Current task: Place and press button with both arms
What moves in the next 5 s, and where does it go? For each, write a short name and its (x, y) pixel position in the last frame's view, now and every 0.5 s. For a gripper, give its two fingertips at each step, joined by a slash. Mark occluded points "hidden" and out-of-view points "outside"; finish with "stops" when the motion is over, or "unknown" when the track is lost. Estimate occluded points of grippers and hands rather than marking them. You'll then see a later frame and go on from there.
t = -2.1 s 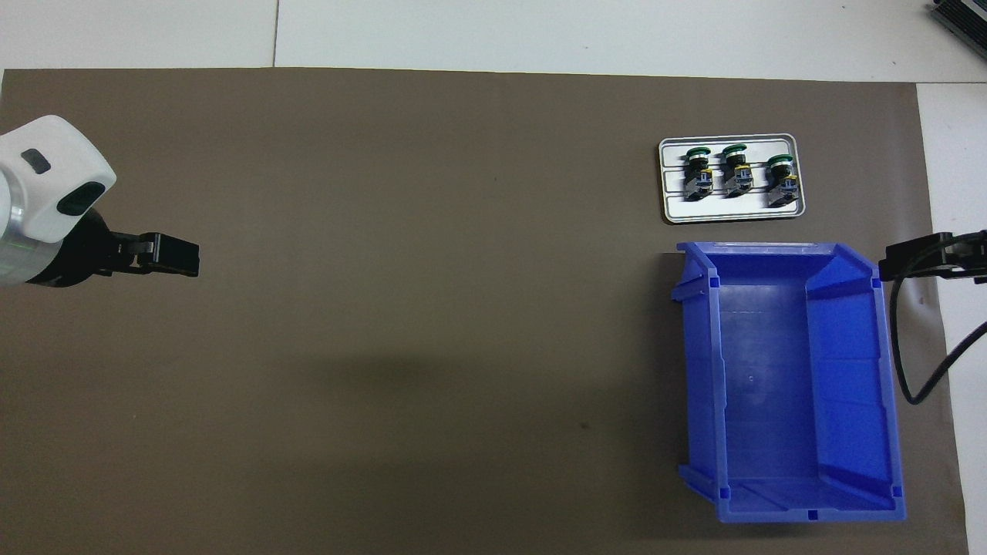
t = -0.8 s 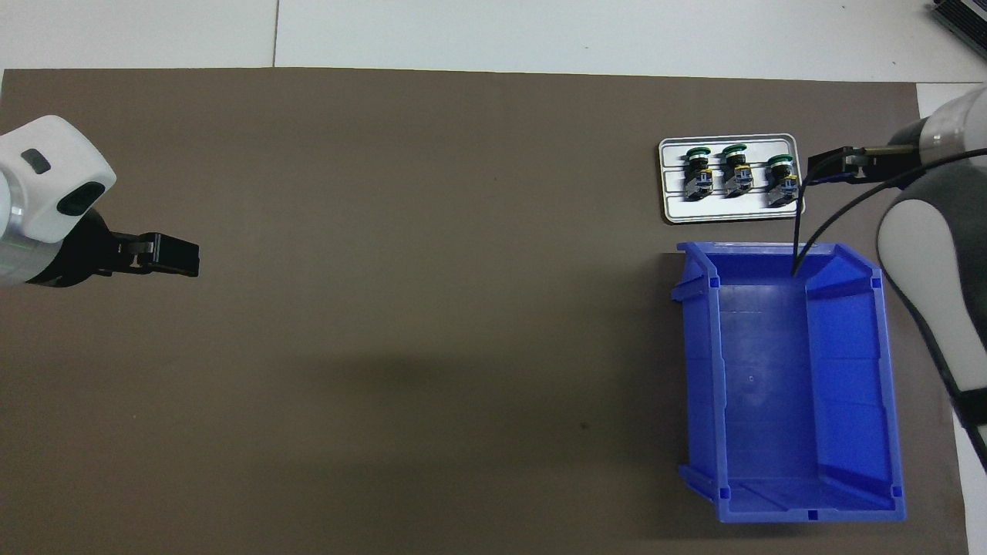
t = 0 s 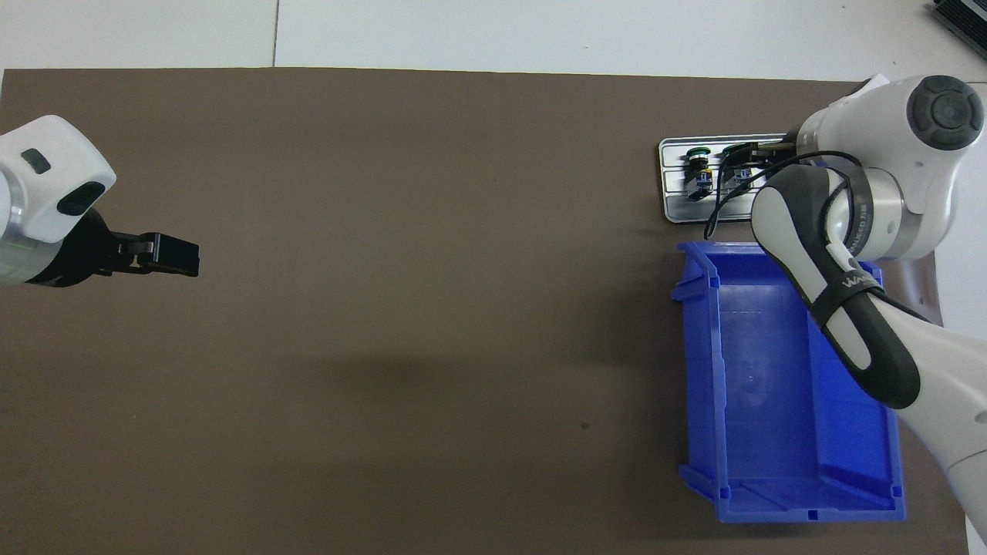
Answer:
green push button: (737, 170) (737, 170) (739, 169) (741, 168) (752, 147) (762, 126) hidden hidden (447, 291) (447, 291) hidden
robot's right gripper: (794, 164)/(737, 163) (774, 176)/(721, 176) (778, 180)/(726, 180) (756, 185)/(731, 185) (751, 168)/(732, 169) (758, 141)/(738, 132) (605, 189)/(594, 169) (497, 263)/(494, 242) (446, 282)/(446, 262) (434, 303)/(434, 279) (453, 289)/(439, 231)

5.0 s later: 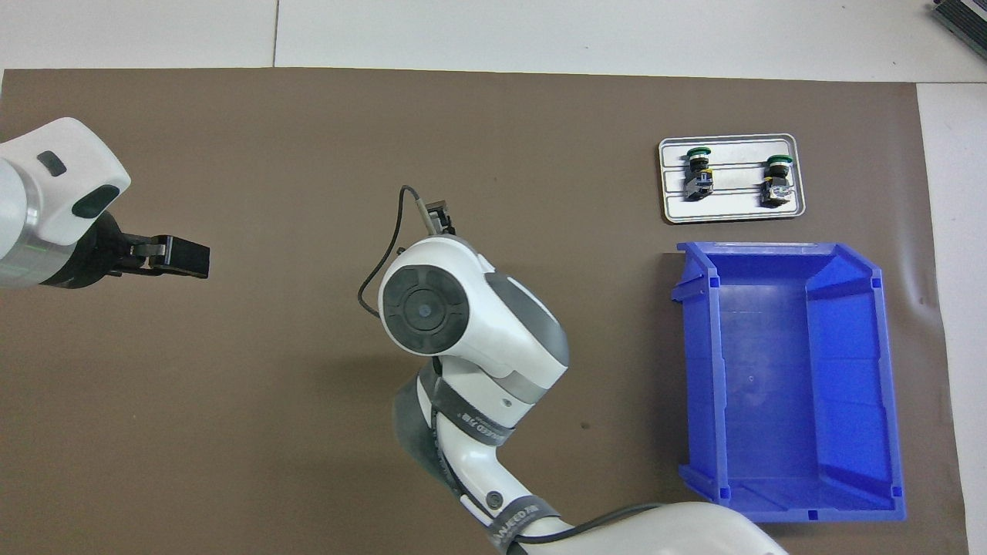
robot's left gripper: (199, 266)/(118, 265) (232, 247)/(151, 241) (321, 254)/(251, 225) (399, 239)/(352, 193) (462, 273)/(438, 226) (465, 300)/(451, 253) (464, 307)/(458, 259) (465, 314)/(461, 267) (466, 315)/(462, 271) (465, 314)/(462, 273) (465, 304)/(463, 283)
robot's right gripper: (461, 285)/(446, 227) (640, 248)/(596, 198) (823, 233)/(757, 200) (943, 245)/(862, 225) outside/(916, 253) outside/(902, 264) (946, 273)/(858, 266) stops

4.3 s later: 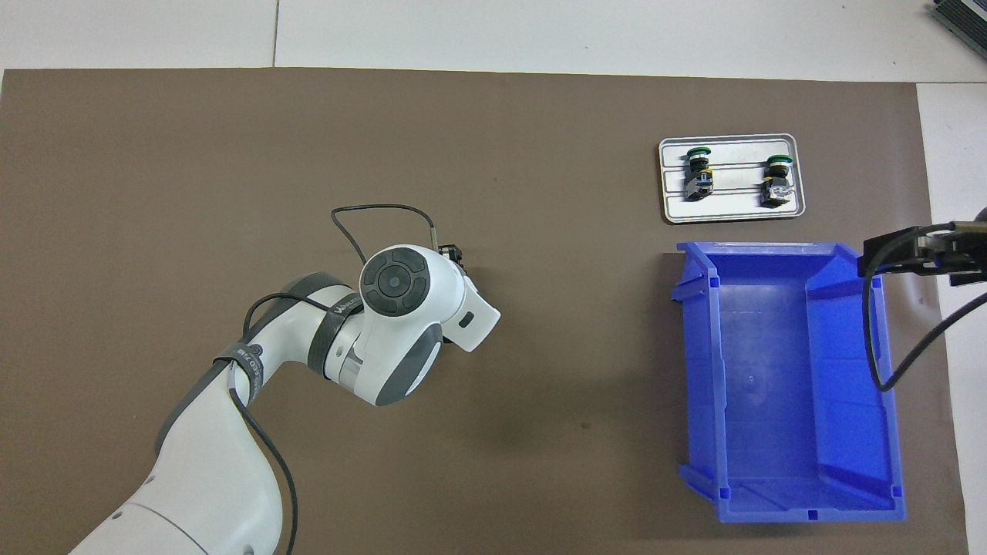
green push button: hidden hidden hidden hidden hidden (409, 233) (396, 246) (384, 257) (393, 259) (410, 259) (419, 268)
robot's left gripper: (466, 315)/(462, 273) (465, 307)/(463, 281) (464, 300)/(462, 278) (441, 256)/(436, 234) (427, 233)/(420, 212) (420, 239)/(412, 218) (412, 253)/(404, 233) (392, 261)/(384, 242) (398, 259)/(388, 240) (424, 262)/(415, 243) (436, 277)/(427, 258)

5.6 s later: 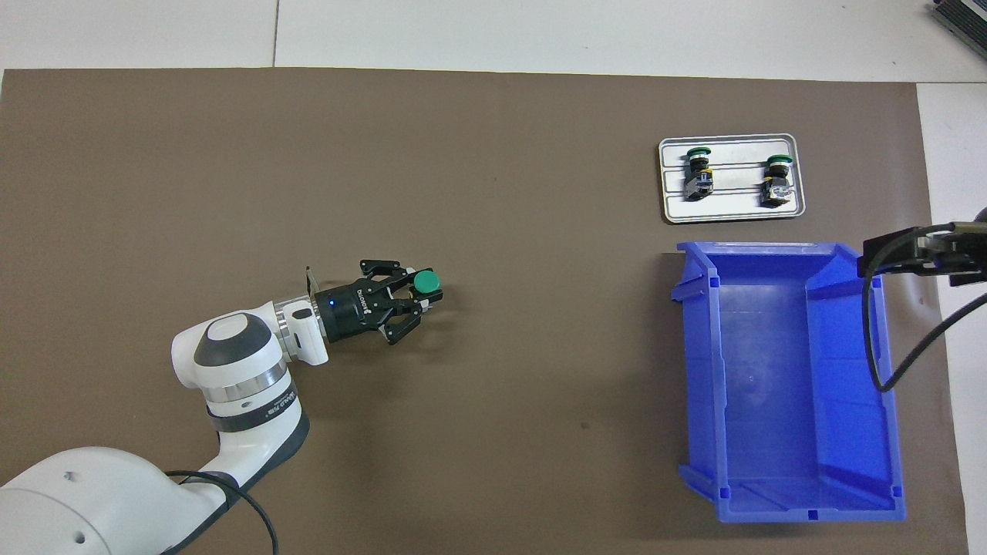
green push button: (427, 284) (415, 293) (412, 293) (415, 297) stops
robot's left gripper: (439, 288)/(431, 269) (438, 295)/(427, 271) (434, 293)/(420, 264) (425, 280)/(410, 251) (442, 290)/(428, 261) (421, 226)/(402, 201) (419, 201)/(397, 178) (421, 204)/(396, 181) (421, 222)/(394, 205) (430, 266)/(415, 261) (414, 275)/(413, 274)

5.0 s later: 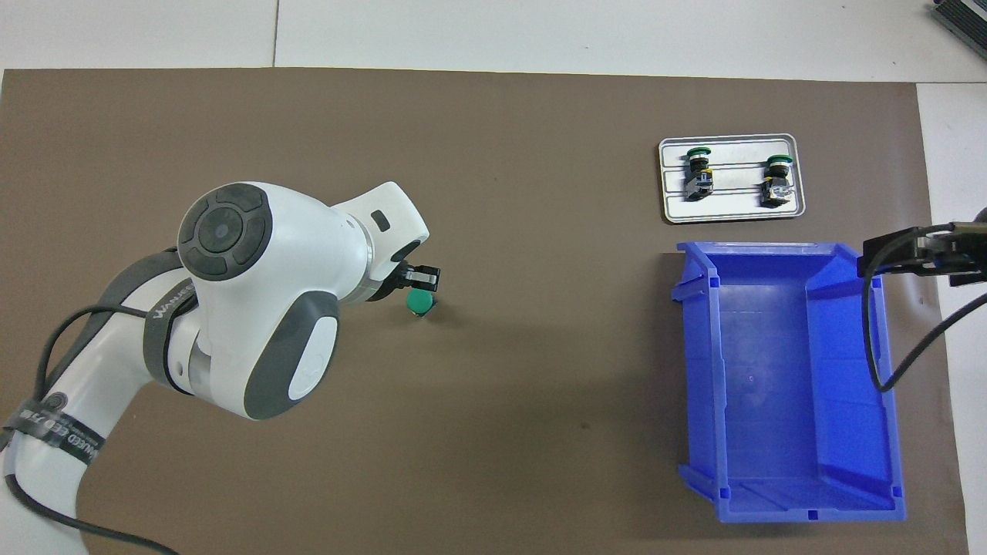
robot's left gripper: (414, 274)/(414, 274) (419, 280)/(419, 279) (416, 299)/(416, 298) (422, 300)/(421, 300) (424, 300)/(423, 299) (399, 265)/(399, 265) (280, 251)/(279, 251) (138, 263)/(127, 262) (151, 267)/(80, 265) (157, 261)/(72, 258) (147, 261)/(63, 259)
robot's right gripper: (952, 275)/(864, 268) (952, 275)/(864, 268) (952, 275)/(864, 268) (952, 275)/(864, 268) (952, 275)/(864, 268) (952, 275)/(864, 268) (952, 275)/(864, 268) (952, 276)/(865, 268) (957, 275)/(868, 269) (806, 271)/(722, 264) (570, 271)/(507, 264)

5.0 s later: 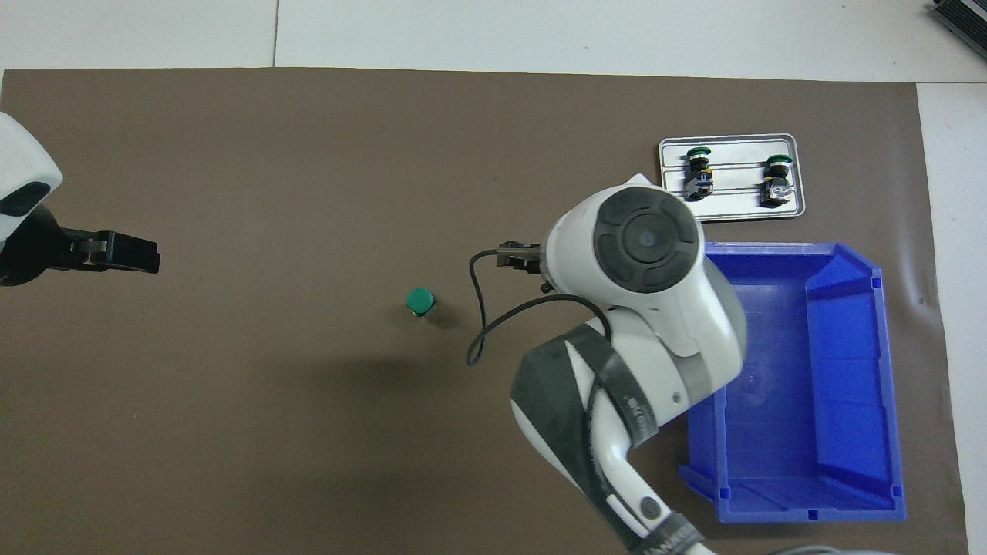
green push button: (419, 302) hidden hidden hidden hidden hidden hidden hidden hidden hidden (767, 296)
robot's right gripper: (588, 269)/(522, 262) (480, 279)/(421, 275) (449, 281)/(394, 281) (453, 292)/(402, 294) (438, 294)/(420, 294) (437, 288)/(420, 289) (552, 202)/(533, 203) (756, 171)/(735, 175) (771, 258)/(753, 260) (766, 289)/(749, 290) (789, 292)/(738, 296)

